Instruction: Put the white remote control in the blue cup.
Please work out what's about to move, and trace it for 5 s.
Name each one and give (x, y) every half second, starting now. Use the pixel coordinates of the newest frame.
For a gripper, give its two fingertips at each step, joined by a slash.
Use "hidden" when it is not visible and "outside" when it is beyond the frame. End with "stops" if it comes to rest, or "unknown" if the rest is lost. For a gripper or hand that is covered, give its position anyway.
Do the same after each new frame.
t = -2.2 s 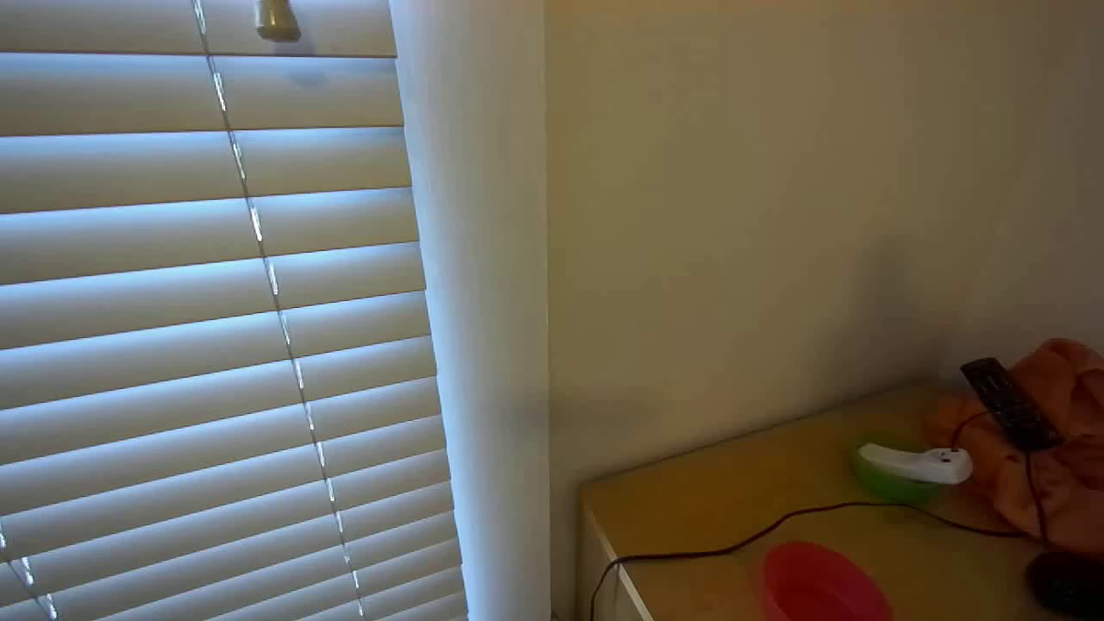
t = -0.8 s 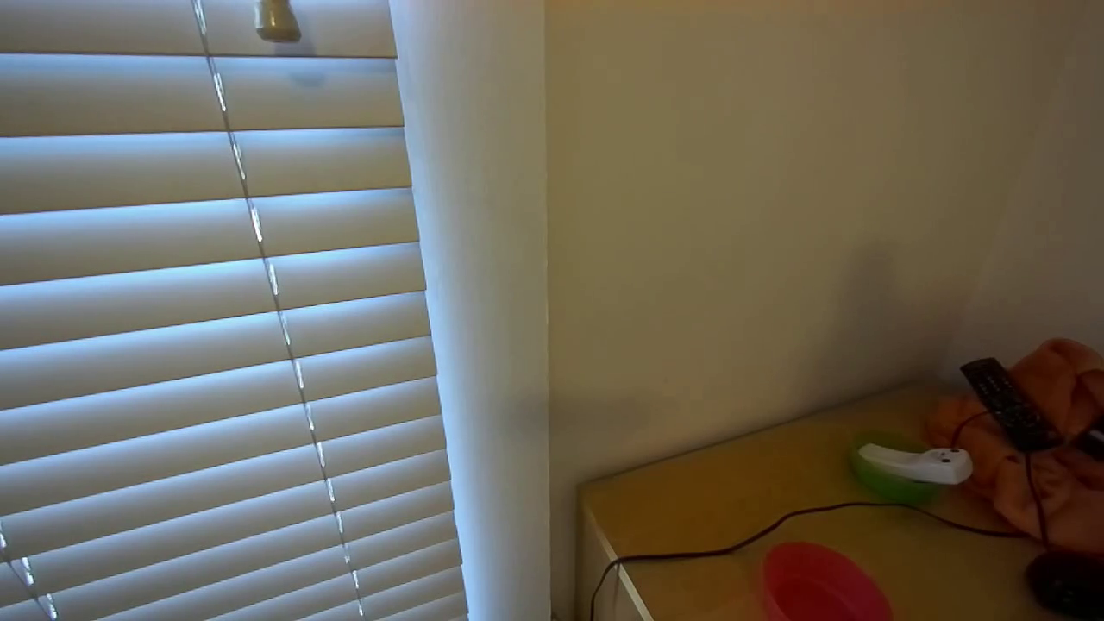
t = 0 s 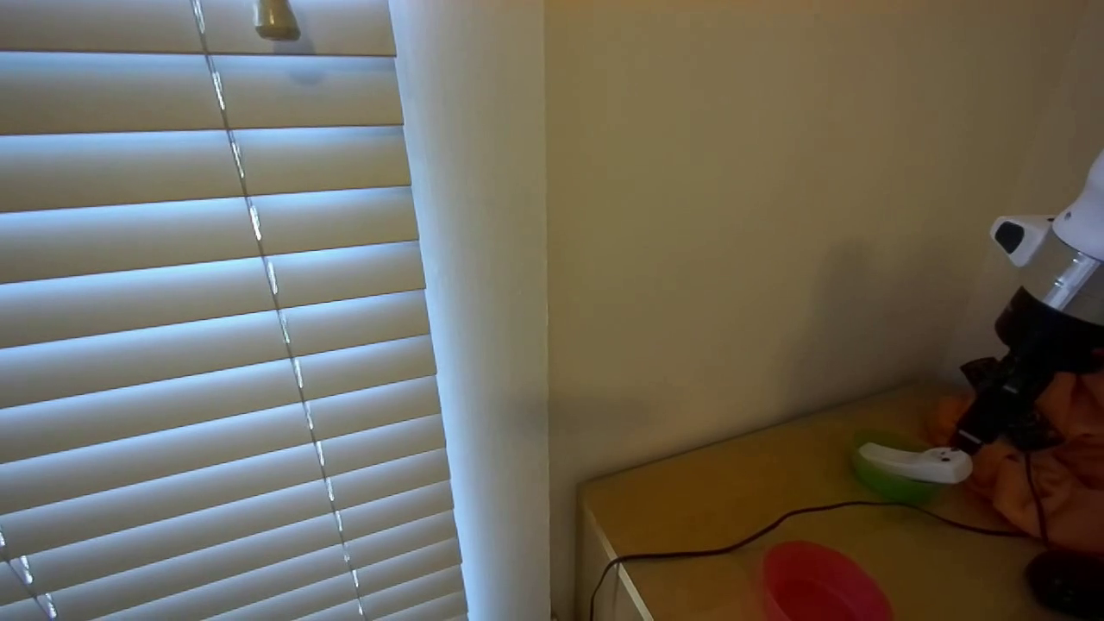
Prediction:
gripper: (996, 400)/(960, 446) (998, 399)/(962, 444) (1038, 416)/(999, 453) (1036, 446)/(1002, 476) (1020, 449)/(992, 475) (996, 438)/(974, 468) (988, 446)/(962, 474) (987, 461)/(957, 485) (966, 466)/(952, 478) (974, 441)/(967, 452) (985, 393)/(982, 431)

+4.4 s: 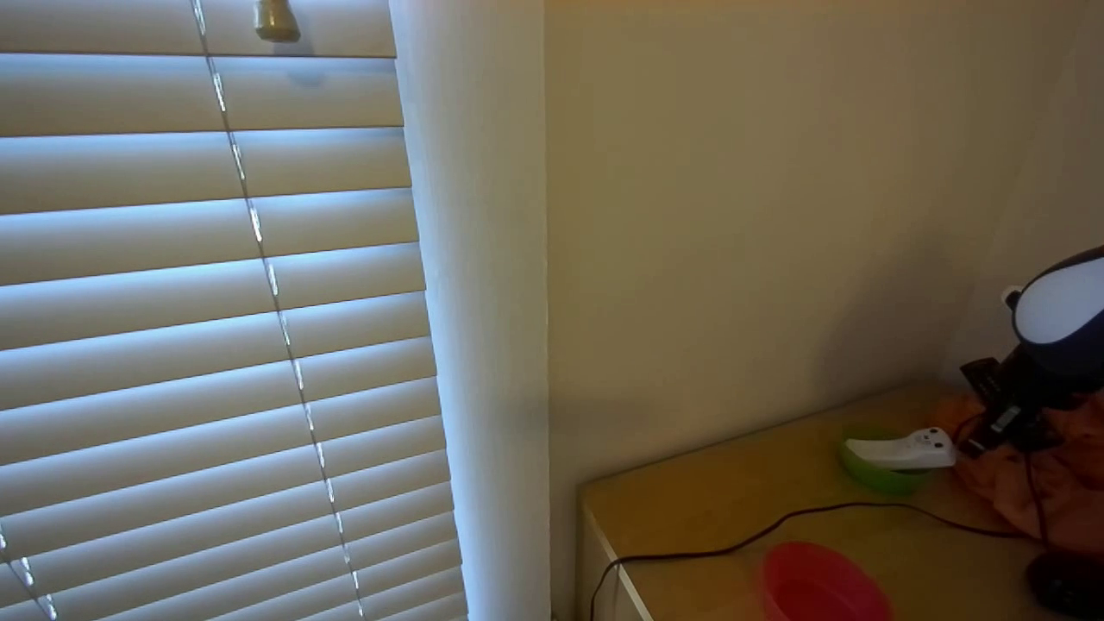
white remote control: (902, 450) (902, 450) (902, 450) (902, 450) (902, 450) (901, 450) (900, 450) (940, 448) (1054, 461) hidden hidden
gripper: (970, 447)/(965, 453) (982, 399)/(980, 433) (957, 393)/(961, 437) (943, 408)/(955, 451) (934, 425)/(946, 466) (939, 435)/(947, 474) (931, 442)/(934, 469) (946, 418)/(951, 447) (1099, 437)/outside outside outside

